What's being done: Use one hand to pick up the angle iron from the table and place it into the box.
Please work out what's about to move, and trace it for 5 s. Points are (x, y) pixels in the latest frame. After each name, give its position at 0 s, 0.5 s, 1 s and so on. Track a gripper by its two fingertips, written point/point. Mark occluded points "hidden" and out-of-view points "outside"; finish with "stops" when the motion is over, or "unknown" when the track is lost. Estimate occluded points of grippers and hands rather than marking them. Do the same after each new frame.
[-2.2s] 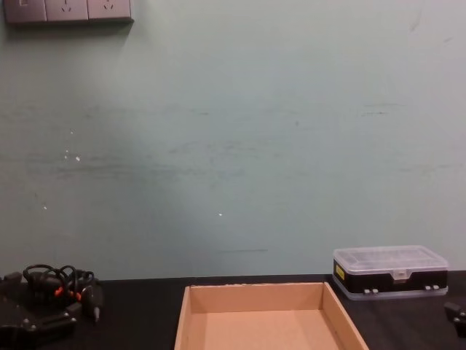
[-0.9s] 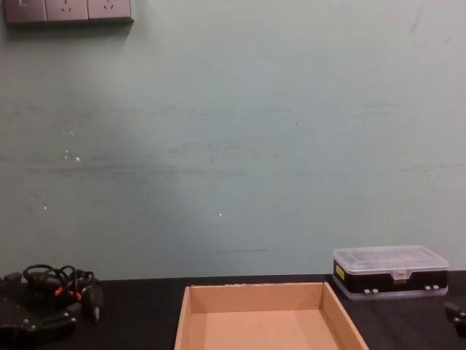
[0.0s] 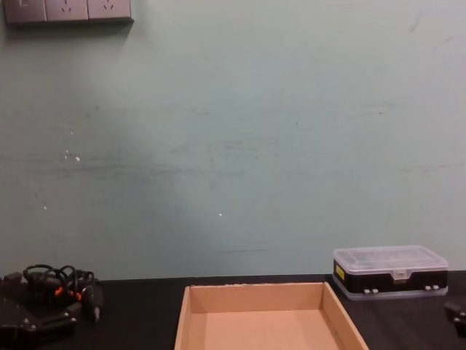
robot's right gripper: (450, 311)/outside (442, 319)/outside (449, 294)/outside outside/(443, 309) outside outside outside outside outside outside outside

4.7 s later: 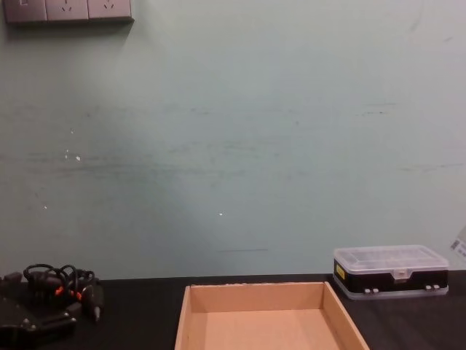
silver angle iron: hidden hidden hidden (391, 346) (364, 315) (331, 312) hidden hidden hidden hidden hidden
robot's right gripper: outside outside outside outside (357, 326)/(370, 303) (319, 329)/(334, 309) (306, 338)/(321, 319) outside/(321, 327) (301, 348)/(336, 308) (312, 310)/(348, 274) (339, 296)/(367, 252)

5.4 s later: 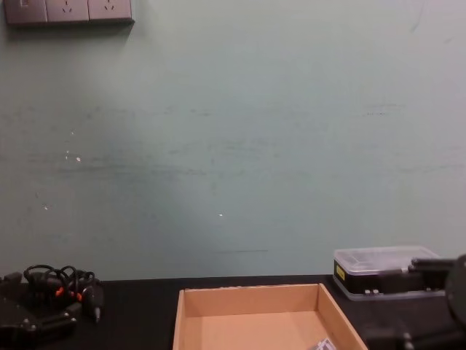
silver angle iron: hidden hidden hidden hidden hidden hidden hidden hidden hidden (319, 303) (297, 302)
robot's right gripper: (373, 345)/(383, 284) outside outside outside outside outside outside outside outside (294, 289)/(310, 267) (267, 298)/(285, 281)

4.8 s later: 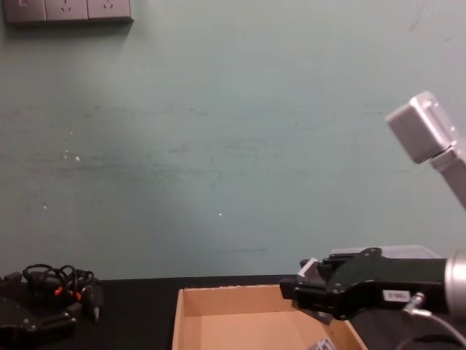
silver angle iron: (312, 293) (273, 316) (266, 329) (265, 340) (266, 346) stops
robot's right gripper: (285, 288)/(302, 271) (247, 312)/(266, 295) (239, 332)/(258, 315) (242, 341)/(263, 320) (242, 342)/(282, 308) (265, 287)/(309, 259) (284, 287)/(324, 247) outside/(300, 324) outside outside outside

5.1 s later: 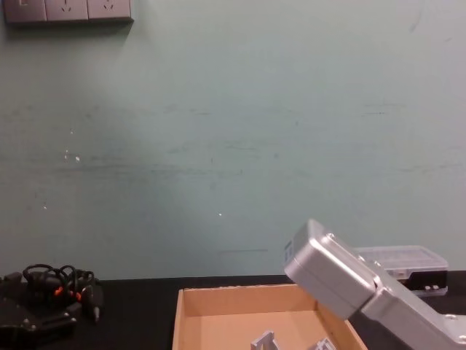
silver angle iron: hidden hidden hidden hidden hidden hidden hidden (287, 264) (286, 275) (288, 299) (291, 319)
robot's right gripper: outside outside outside outside outside outside (254, 322)/(258, 315) (281, 257)/(286, 253) (277, 267)/(281, 264) (279, 295)/(284, 293) (281, 311)/(286, 309)

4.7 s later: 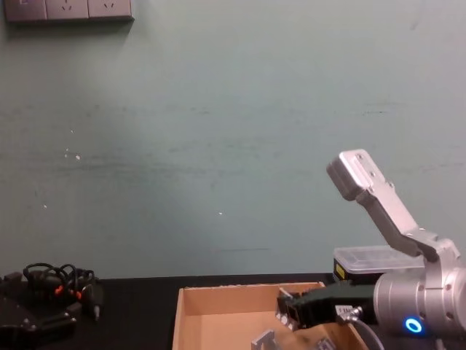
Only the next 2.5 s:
silver angle iron: (291, 310) (291, 324) (292, 334) stops
robot's right gripper: (281, 305)/(286, 303) (282, 314)/(286, 311) (273, 312)/(290, 304) (297, 277)/(335, 262) (362, 287)/(407, 266) (408, 325)/(451, 302)

